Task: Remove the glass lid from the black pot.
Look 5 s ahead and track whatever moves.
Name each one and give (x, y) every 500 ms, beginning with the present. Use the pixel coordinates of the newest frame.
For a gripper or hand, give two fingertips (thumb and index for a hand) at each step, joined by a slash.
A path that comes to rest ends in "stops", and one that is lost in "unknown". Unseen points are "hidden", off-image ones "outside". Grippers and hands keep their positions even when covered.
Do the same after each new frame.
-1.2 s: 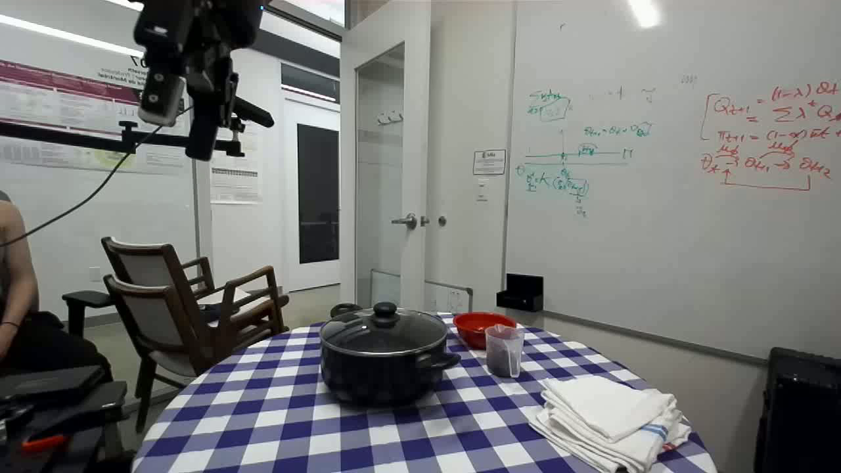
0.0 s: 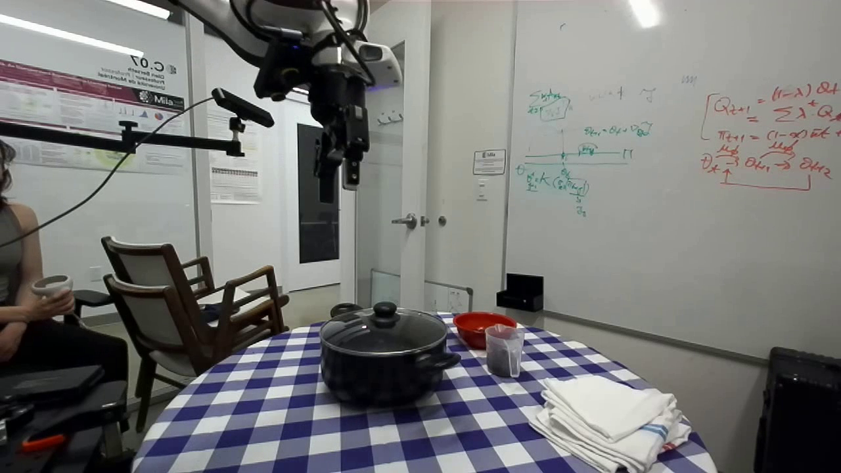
glass lid with black knob: (384, 330) (384, 330) (384, 330) (384, 330) (384, 330) (384, 330) (384, 330) (384, 330) (390, 324) (424, 279) (439, 275)
white cup: (53, 294) (72, 319) (76, 338) (70, 350) (72, 358) (72, 363) (71, 364) (70, 360) (53, 318) hidden hidden
hand on the right: (35, 288)/(71, 293) (54, 318)/(89, 322) (57, 338)/(92, 343) (51, 350)/(83, 357) (53, 360)/(83, 369) (51, 364)/(82, 373) (50, 365)/(81, 374) (49, 361)/(80, 369) (34, 318)/(70, 322) outside outside
gripper: (354, 191)/(331, 205) (394, 214)/(364, 221) (401, 258)/(369, 255) (394, 287)/(363, 280) (389, 304)/(358, 294) (391, 309)/(360, 297) (399, 319)/(368, 305) (394, 321)/(375, 311) (394, 316)/(377, 308) (437, 256)/(418, 254) (446, 232)/(426, 233)

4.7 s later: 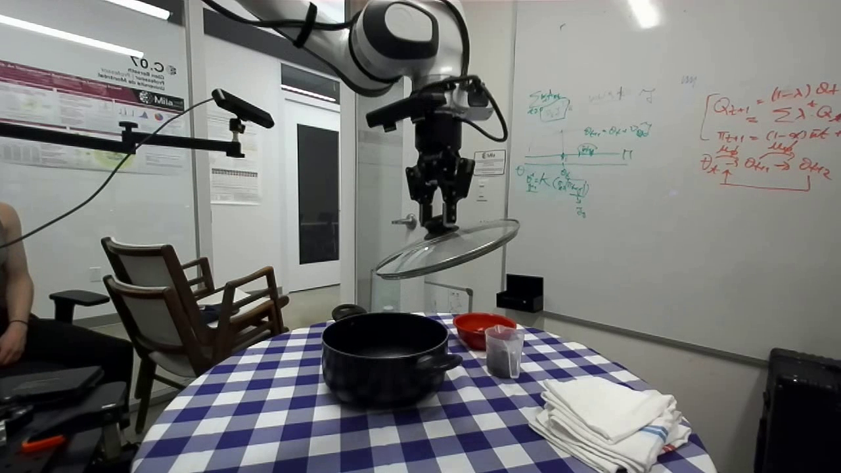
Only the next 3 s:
glass lid with black knob: (447, 248) (422, 314) (357, 443) (368, 467) (375, 472) stops
gripper: (449, 228)/(429, 228) (419, 285)/(399, 281) (362, 410)/(346, 390) (367, 460)/(347, 437) (379, 465)/(356, 443) outside/(360, 457) (422, 452)/(371, 417)

